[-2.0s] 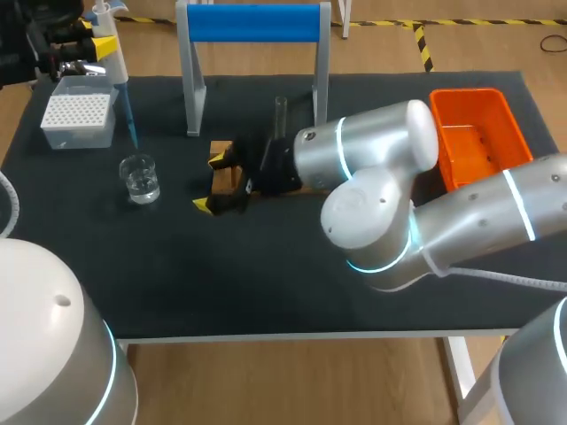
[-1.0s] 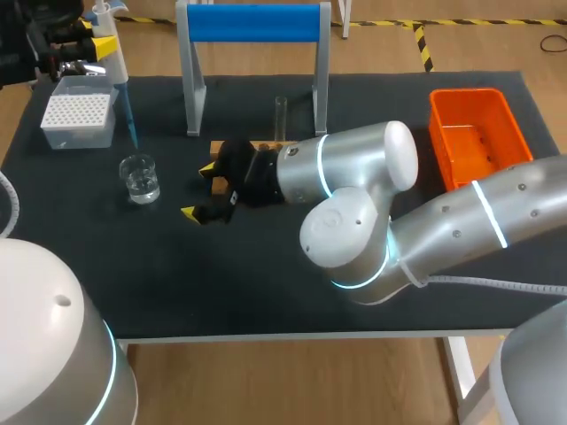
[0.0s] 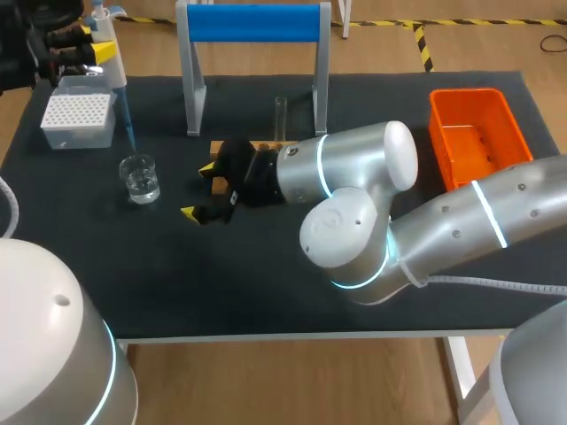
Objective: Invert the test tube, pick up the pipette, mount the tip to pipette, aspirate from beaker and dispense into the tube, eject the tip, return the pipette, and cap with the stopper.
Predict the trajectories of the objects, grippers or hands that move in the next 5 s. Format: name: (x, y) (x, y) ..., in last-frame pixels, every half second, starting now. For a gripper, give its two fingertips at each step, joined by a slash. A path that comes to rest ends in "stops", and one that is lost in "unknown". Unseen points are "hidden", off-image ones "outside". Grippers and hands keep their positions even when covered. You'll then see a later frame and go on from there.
white pipette with blue tip: (116, 72) (121, 82) (124, 91) (124, 101) (123, 108) (124, 115) stops
robot's left gripper: (110, 36)/(115, 44) (115, 48)/(120, 57) (121, 59)/(126, 69) (119, 70)/(125, 80) (118, 79)/(123, 88) (118, 86)/(123, 94) stops

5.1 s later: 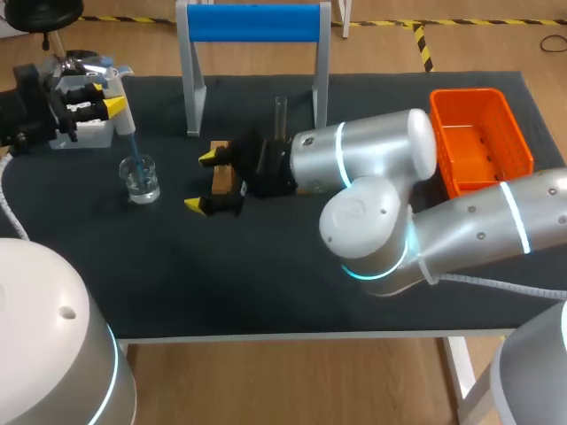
robot's right gripper: (184, 205)/(196, 168) (200, 165)/(209, 127) (221, 113)/(225, 76) (207, 74)/(204, 41) (173, 36)/(172, 29) (141, 31)/(141, 31) (108, 39)/(108, 39) (97, 49)/(97, 49) (91, 54)/(91, 54) (91, 58)/(91, 58) (93, 63)/(93, 63)

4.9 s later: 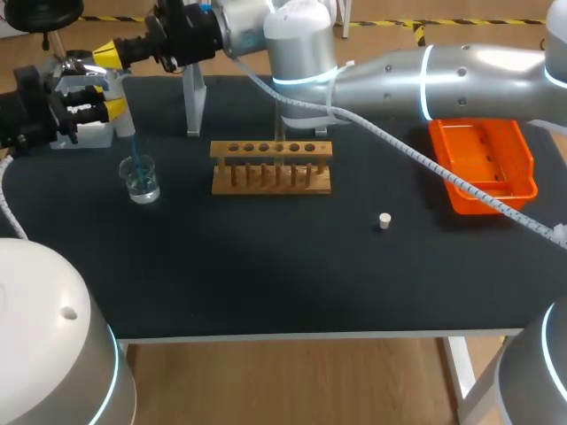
robot's right gripper: (92, 61)/(92, 61) (94, 70)/(94, 70) (96, 73)/(96, 73) (98, 53)/(93, 41) (160, 54)/(151, 23) (232, 73)/(222, 43) (294, 97)/(286, 67) (310, 115)/(303, 86) (304, 126)/(297, 96) (293, 134)/(289, 104) (278, 140)/(275, 109)

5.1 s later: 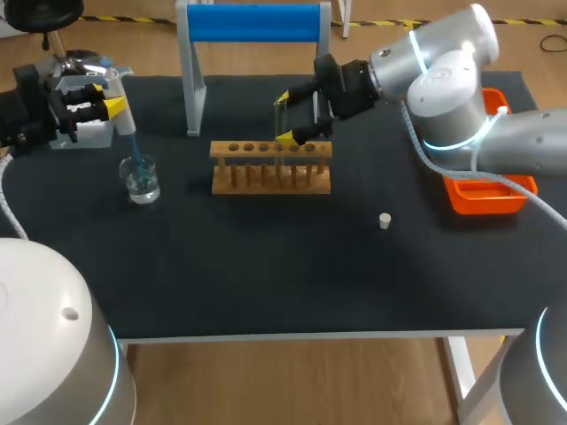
white pipette with blue tip: (125, 119) (125, 119) (125, 119) (125, 119) (125, 117) (124, 106) (123, 85) (158, 55) (220, 29) (256, 16) (275, 12)
robot's left gripper: (119, 90)/(124, 98) (119, 90)/(124, 98) (119, 90)/(124, 98) (119, 90)/(124, 98) (119, 90)/(124, 98) (119, 80)/(124, 88) (120, 51)/(125, 59) (160, 13)/(164, 21) outside outside outside

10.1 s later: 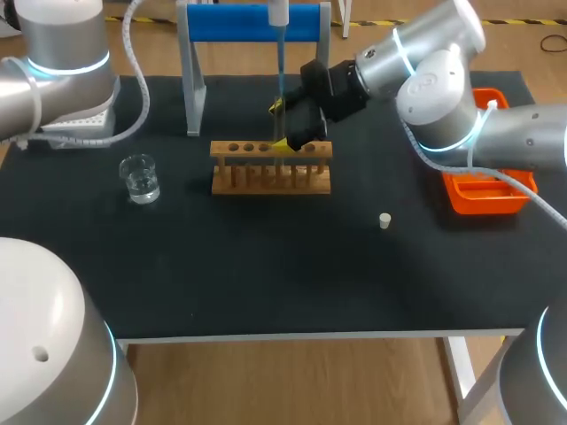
white pipette with blue tip: (279, 15) (278, 21) (276, 22) (279, 21) (281, 25) (278, 29) (277, 30) (278, 35) (278, 39) (278, 43) (278, 48)
robot's left gripper: outside outside outside outside outside outside outside outside outside/(284, 5) (283, 3)/(284, 10) (283, 7)/(284, 15)

